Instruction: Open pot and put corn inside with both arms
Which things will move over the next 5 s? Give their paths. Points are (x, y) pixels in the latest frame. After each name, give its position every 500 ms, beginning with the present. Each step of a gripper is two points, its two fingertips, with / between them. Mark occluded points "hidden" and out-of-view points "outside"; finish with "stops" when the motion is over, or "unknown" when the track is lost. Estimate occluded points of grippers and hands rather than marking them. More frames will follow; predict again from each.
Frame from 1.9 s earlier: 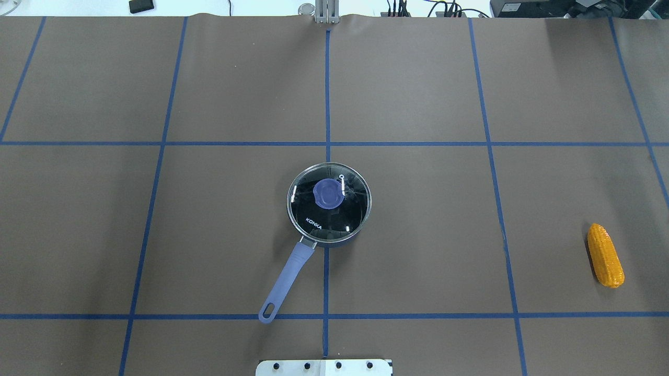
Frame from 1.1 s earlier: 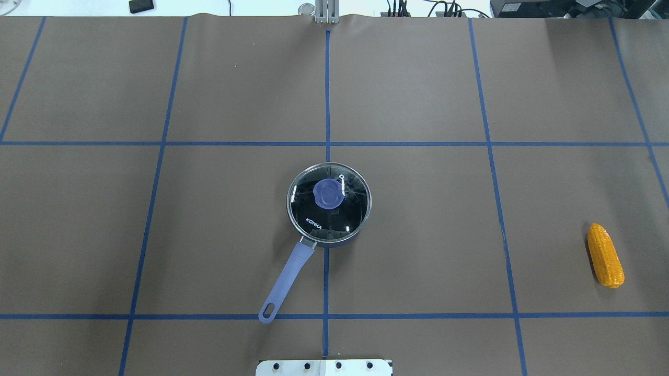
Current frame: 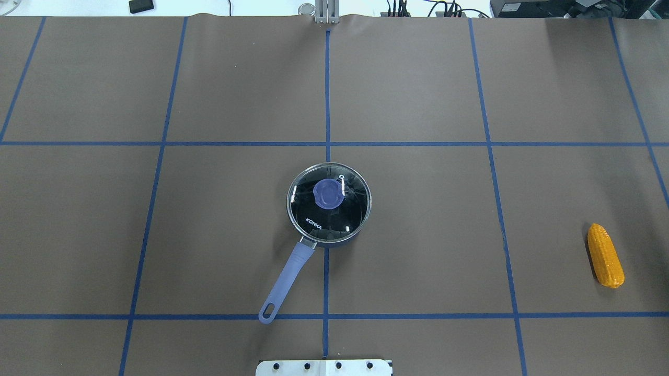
glass lid with blue knob: (329, 203) (329, 203) (329, 203) (329, 203) (329, 203) (329, 202) (329, 201) (298, 189) (206, 161) (106, 161) (70, 188)
robot's left gripper: outside (52, 85)/(91, 92) (195, 135)/(237, 136) (282, 185)/(327, 181) (313, 200)/(356, 193) (310, 201)/(352, 196) (316, 202)/(347, 198) (292, 190)/(321, 189) (187, 150)/(216, 157) (86, 149)/(110, 162) (51, 181)/(70, 195)

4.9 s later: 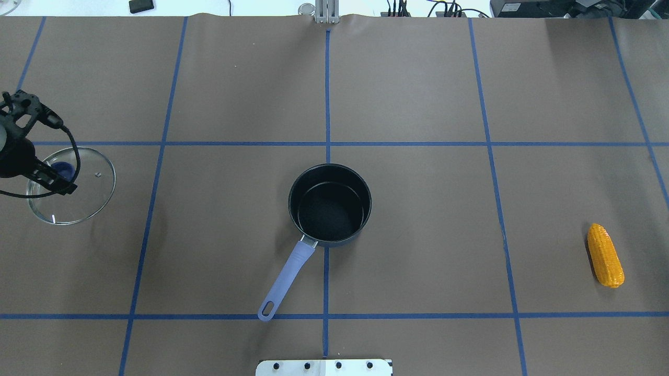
glass lid with blue knob: (71, 186) (68, 193) (66, 200) stops
robot's left gripper: (53, 174)/(74, 189) (49, 187)/(66, 201) (49, 190)/(66, 204) (41, 179)/(68, 200) outside/(1, 149) outside outside outside outside outside outside
robot's right gripper: outside outside outside outside outside (637, 161)/outside (605, 199)/(642, 196) (593, 219)/(630, 217) (577, 231)/(613, 228) (583, 243)/(602, 241) (572, 243)/(587, 240)

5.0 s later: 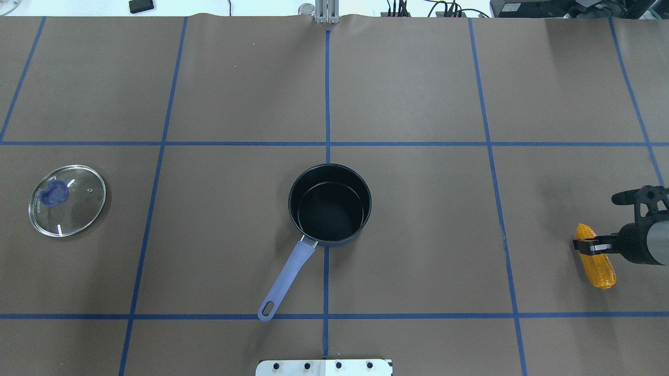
yellow corn cob: (596, 256) (513, 226) (431, 195) (359, 181) (325, 200) (325, 206) stops
robot's right gripper: (573, 243)/(587, 240) (524, 203)/(539, 201) (426, 159)/(443, 159) (337, 162)/(355, 164) (314, 182)/(335, 184) (323, 142)/(365, 147) (432, 68)/(474, 67) (564, 69)/(605, 61) outside outside outside

